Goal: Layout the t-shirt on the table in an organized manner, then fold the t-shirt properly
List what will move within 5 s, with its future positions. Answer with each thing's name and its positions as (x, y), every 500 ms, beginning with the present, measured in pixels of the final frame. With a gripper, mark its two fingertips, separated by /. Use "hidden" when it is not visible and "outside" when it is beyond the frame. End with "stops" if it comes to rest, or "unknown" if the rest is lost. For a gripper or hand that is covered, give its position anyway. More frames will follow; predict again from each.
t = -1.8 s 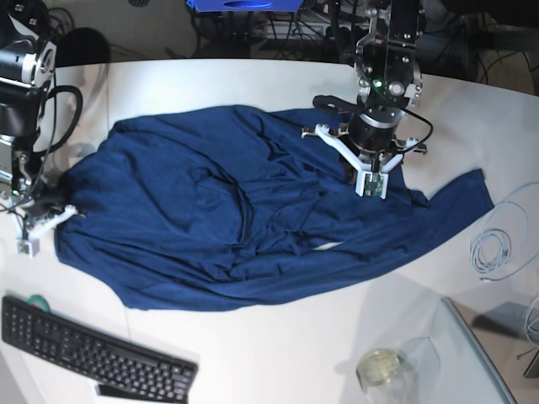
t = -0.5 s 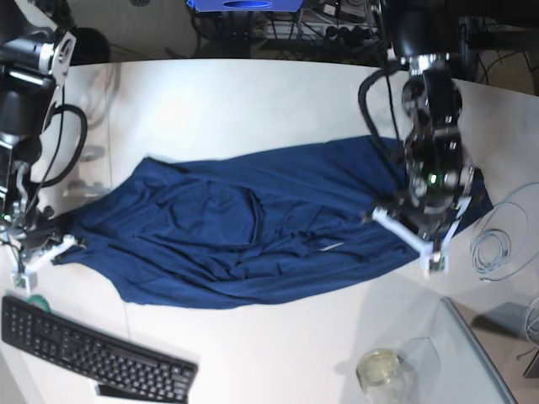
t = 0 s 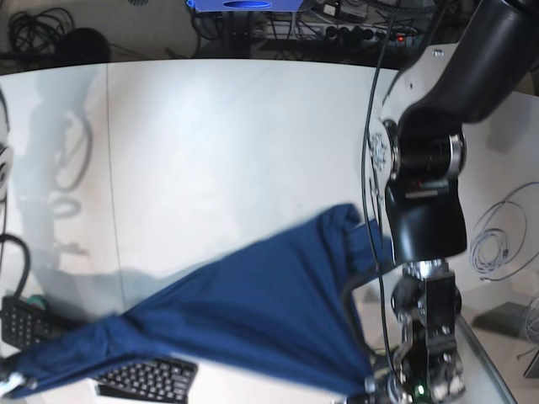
blue long-sleeved t-shirt: (257, 315) (206, 279) (184, 252) (184, 239) (185, 229) (186, 217) (186, 211) (185, 210) (186, 210) (193, 203) (199, 197)
robot's left gripper: outside (383, 290)/(382, 290) (385, 172)/(383, 173) (382, 147)/(381, 147) (382, 136)/(380, 136) (382, 104)/(381, 104) (407, 104)/(396, 105) (416, 126)/(390, 128) (326, 202)/(326, 202) (348, 185)/(348, 185) (387, 167)/(387, 167)
robot's right gripper: (6, 396)/(6, 395) outside (31, 202)/(30, 202) (25, 184)/(24, 184) (22, 175)/(21, 175) (17, 172)/(16, 172) (13, 168)/(13, 168) (11, 165)/(11, 165) (1, 189)/outside (21, 223)/(20, 222) (11, 205)/(10, 204)

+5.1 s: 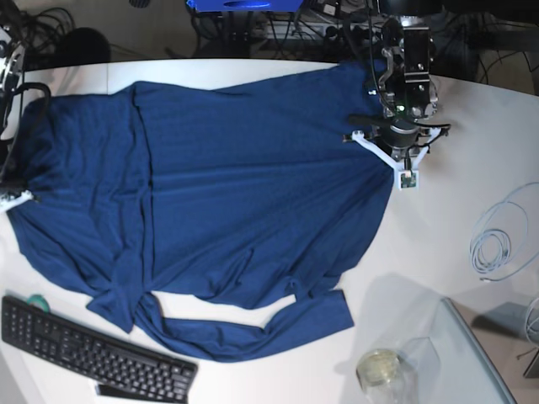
robot's left gripper: (389, 161)/(388, 161) (361, 247)/(361, 247) (323, 310)/(292, 305) (317, 282)/(292, 277) (323, 295)/(323, 295) (362, 292)/(362, 292) (364, 296)/(363, 296) (394, 277)/(394, 278) (433, 280)/(428, 283) (304, 250)/(284, 250) (347, 253)/(329, 252)
robot's right gripper: (11, 204)/(9, 203) (11, 217)/(10, 217) (17, 218)/(15, 217) (17, 217)/(16, 217) (18, 212)/(16, 211) (50, 222)/(48, 222) (104, 225)/(103, 226) (86, 226)/(85, 226) (83, 226)/(82, 226) (83, 225)/(82, 225) (73, 223)/(72, 223)

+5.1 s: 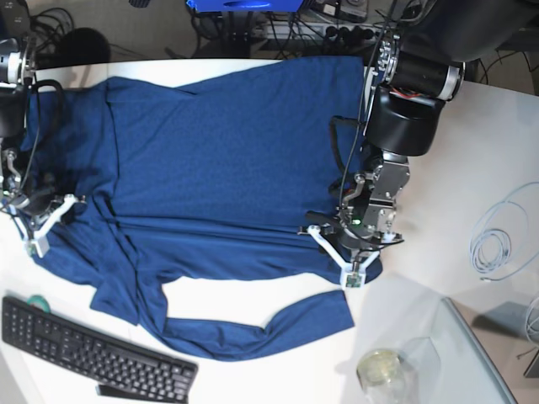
blue long-sleeved t-shirt: (200, 191) (197, 193) (197, 193) (197, 192) (197, 191) (197, 192) (197, 194) (198, 195) (198, 197) (201, 203) (199, 208)
robot's left gripper: (352, 253)/(335, 252) (402, 280)/(385, 283) (386, 288)/(351, 293) (359, 263)/(358, 263) (364, 293)/(362, 294) (320, 304)/(319, 304) (360, 324)/(354, 325) (394, 331)/(355, 341) (335, 223)/(335, 223) (391, 261)/(391, 261) (361, 205)/(361, 205)
robot's right gripper: (68, 222)/(67, 222) (68, 222)/(67, 222) (68, 222)/(68, 222) (69, 222)/(68, 222) (69, 222)/(68, 222) (69, 223)/(68, 223) (69, 222)/(68, 222) (69, 222)/(68, 222) (70, 223)/(69, 223) (91, 229)/(90, 229) (27, 245)/(27, 245)

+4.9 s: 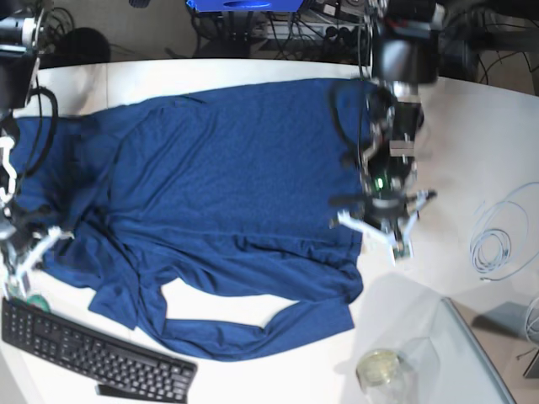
blue long-sleeved t-shirt: (200, 208) (199, 208) (203, 211) (207, 211) (209, 206) (210, 206) (208, 209) (208, 210) (211, 214) stops
robot's left gripper: (379, 237)/(379, 237) (348, 163)/(348, 163) (380, 162)/(380, 162) (399, 182)/(399, 182) (392, 170)/(392, 170) (402, 138)/(402, 138) (390, 162)/(390, 162) (357, 216)/(357, 216) (366, 232)/(366, 232) (383, 260)/(383, 260) (457, 173)/(457, 173)
robot's right gripper: (43, 271)/(42, 271) (21, 209)/(5, 207) (21, 186)/(16, 185) (20, 154)/(17, 153) (13, 170)/(9, 170) (20, 174)/(17, 173) (7, 187)/(3, 187) (47, 216)/(43, 216) (57, 240)/(54, 239) (55, 282)/(39, 281) (109, 272)/(86, 271)

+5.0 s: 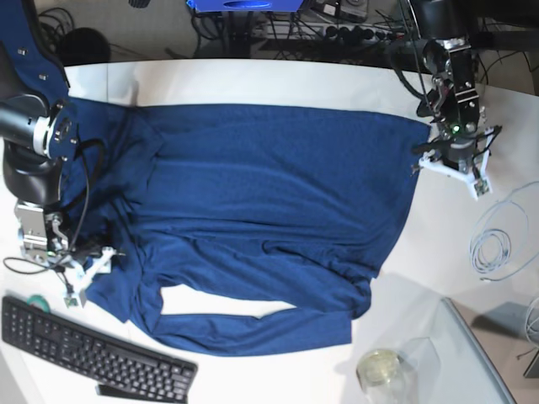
robot's left gripper: (457, 173)/(457, 173) (476, 160)/(476, 161) (475, 156)/(475, 157) (474, 153)/(474, 153) (474, 154)/(474, 154) (473, 143)/(473, 143) (475, 143)/(474, 143) (480, 136)/(480, 137) (482, 98)/(482, 99) (481, 89)/(481, 89) (481, 88)/(481, 88)
robot's right gripper: (109, 272)/(86, 271) (128, 280)/(105, 280) (116, 277)/(116, 277) (124, 284)/(123, 284) (208, 246)/(208, 247) (269, 226)/(268, 226) (322, 184)/(322, 185) (341, 151)/(327, 182) (306, 186)/(285, 207) (288, 194)/(264, 208) (281, 204)/(281, 205)

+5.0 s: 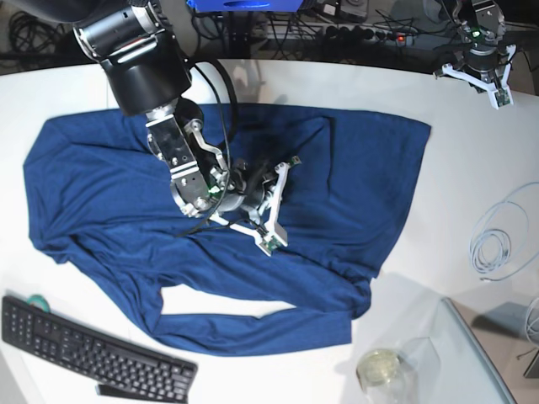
robot's left gripper: (481, 88)/(481, 88) (481, 90)/(481, 91) (481, 91)/(481, 91) (482, 95)/(482, 95) (453, 119)/(453, 119) (445, 106)/(416, 127) (439, 128)/(413, 150) (438, 130)/(413, 152) (412, 140)/(411, 141) (418, 138)/(417, 139) (419, 138)/(418, 139)
robot's right gripper: (281, 204)/(281, 205) (376, 199)/(375, 200) (374, 237)/(373, 238) (383, 198)/(379, 202) (323, 223)/(288, 243) (120, 196)/(88, 198) (54, 144)/(28, 130) (44, 136)/(20, 121) (22, 148)/(6, 127) (52, 156)/(35, 139) (51, 138)/(51, 137)

